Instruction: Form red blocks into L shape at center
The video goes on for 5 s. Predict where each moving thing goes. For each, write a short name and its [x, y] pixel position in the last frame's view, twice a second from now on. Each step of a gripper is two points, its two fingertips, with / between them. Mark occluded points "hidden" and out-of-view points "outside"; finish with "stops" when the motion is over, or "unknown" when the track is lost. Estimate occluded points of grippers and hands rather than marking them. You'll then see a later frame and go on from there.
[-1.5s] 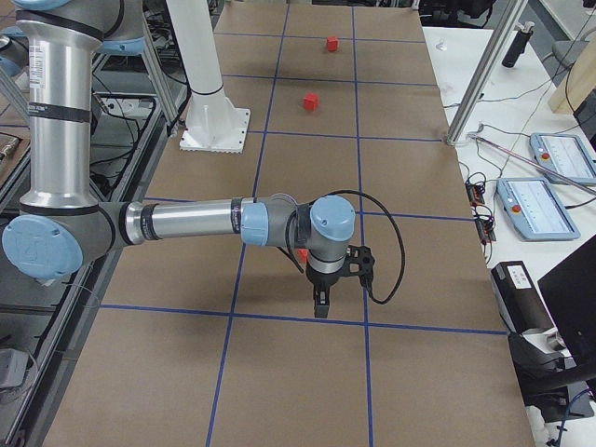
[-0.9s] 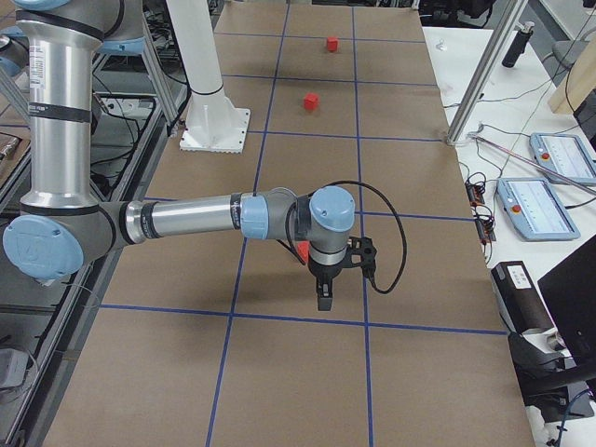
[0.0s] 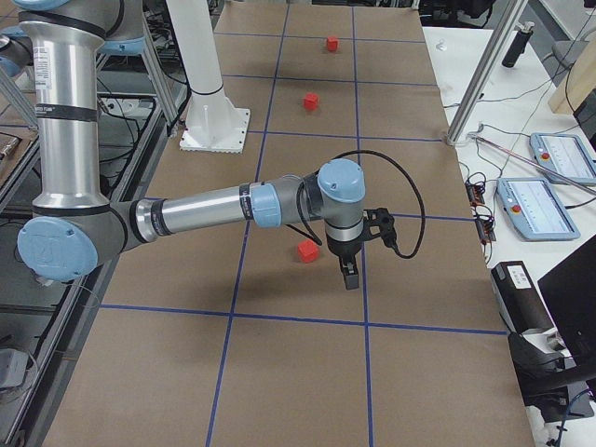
red block: [307, 250] [307, 250] [307, 250] [307, 250] [308, 250] [308, 250] [313, 242] [327, 218] [327, 184] [323, 147] [318, 123]
robot's right gripper: [343, 256]/[351, 286] [342, 254]/[351, 284] [328, 230]/[341, 257] [312, 226]/[325, 249] [298, 236]/[308, 258] [298, 239]/[308, 261] [300, 244]/[306, 258] [314, 221]/[319, 233] [334, 170]/[337, 181] [325, 128]/[324, 137] [314, 119]/[312, 127]

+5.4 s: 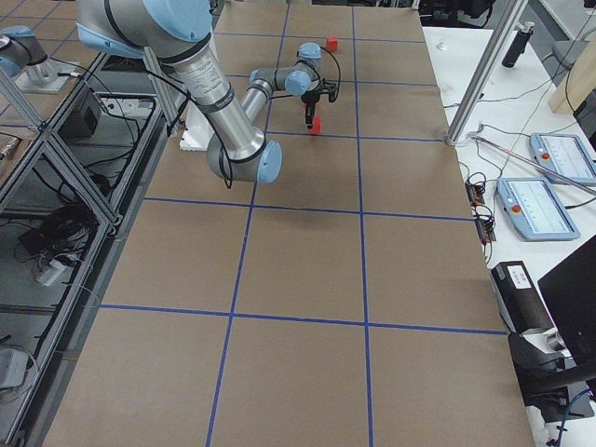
robot's left gripper: outside outside outside outside outside outside [352, 1]/[343, 9] [348, 32]/[339, 38] [330, 66]/[321, 70] [315, 87]/[308, 94] [313, 93]/[307, 103]
robot's right gripper: [311, 121]/[309, 129] [311, 123]/[309, 131] [310, 125]/[309, 133] [311, 122]/[310, 133] [329, 115]/[328, 129] [363, 133]/[366, 151] [382, 185]/[392, 206] [359, 251]/[368, 279] [335, 285]/[341, 317] [332, 290]/[337, 322] [332, 290]/[337, 322]

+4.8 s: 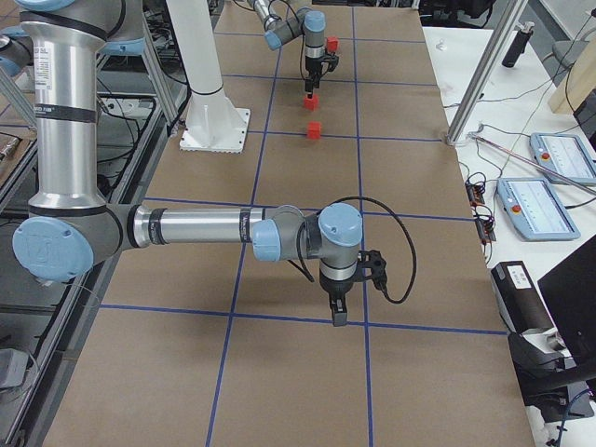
red block: [310, 101] [310, 101] [310, 101] [310, 101] [312, 100] [314, 100] [318, 101] [325, 104] [325, 114] [325, 123] [325, 132]
robot's left gripper: [313, 92]/[307, 101] [311, 96]/[304, 106] [310, 101]/[304, 110] [309, 102]/[304, 110] [310, 102]/[305, 110] [311, 102]/[308, 108] [318, 99]/[315, 105] [327, 107]/[325, 114] [333, 123]/[332, 130] [326, 131]/[325, 138] [325, 131]/[324, 139]

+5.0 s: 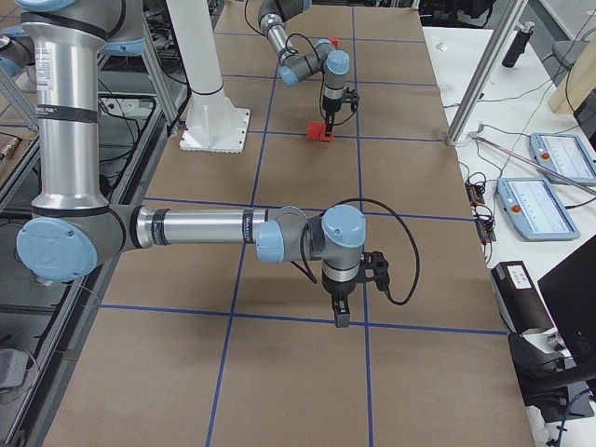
robot's left gripper: [325, 131]/[324, 139] [327, 130]/[326, 138] [326, 130]/[326, 138] [326, 130]/[326, 138] [326, 130]/[326, 138] [326, 130]/[325, 138] [326, 127]/[326, 138] [330, 117]/[328, 129] [331, 89]/[324, 99] [338, 56]/[327, 63] [342, 35]/[329, 41]

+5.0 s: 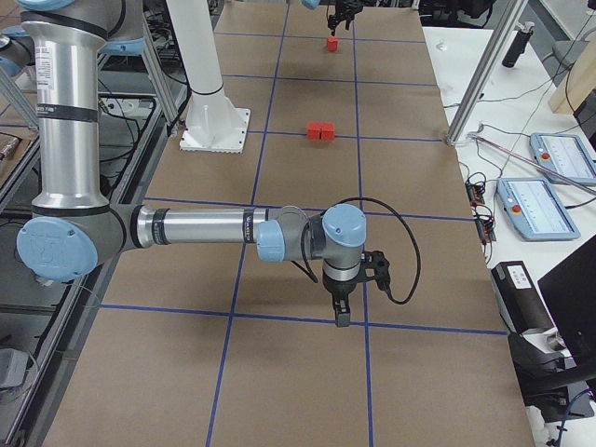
red block: [332, 43] [332, 43] [332, 43] [332, 43] [332, 43] [332, 43] [335, 44] [341, 46] [352, 46] [359, 56] [353, 80]
robot's left gripper: [342, 36]/[329, 41] [337, 35]/[323, 38] [332, 36]/[318, 39] [334, 37]/[320, 41] [334, 40]/[320, 43] [332, 44]/[318, 47] [331, 46]/[320, 49] [335, 50]/[327, 51] [353, 52]/[344, 54] [363, 57]/[353, 60] [355, 82]/[344, 85]

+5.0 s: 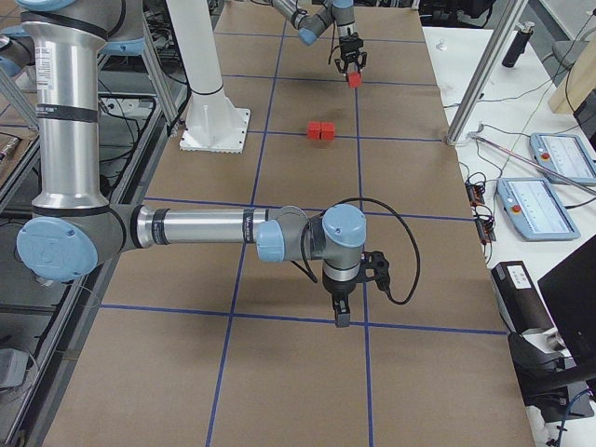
red block: [353, 79] [346, 95] [339, 109] [334, 113] [329, 117] [328, 118] [326, 119] stops
robot's left gripper: [356, 81]/[345, 84] [347, 98]/[336, 99] [342, 113]/[331, 113] [336, 119]/[325, 119] [331, 119]/[320, 119] [327, 122]/[316, 121] stops

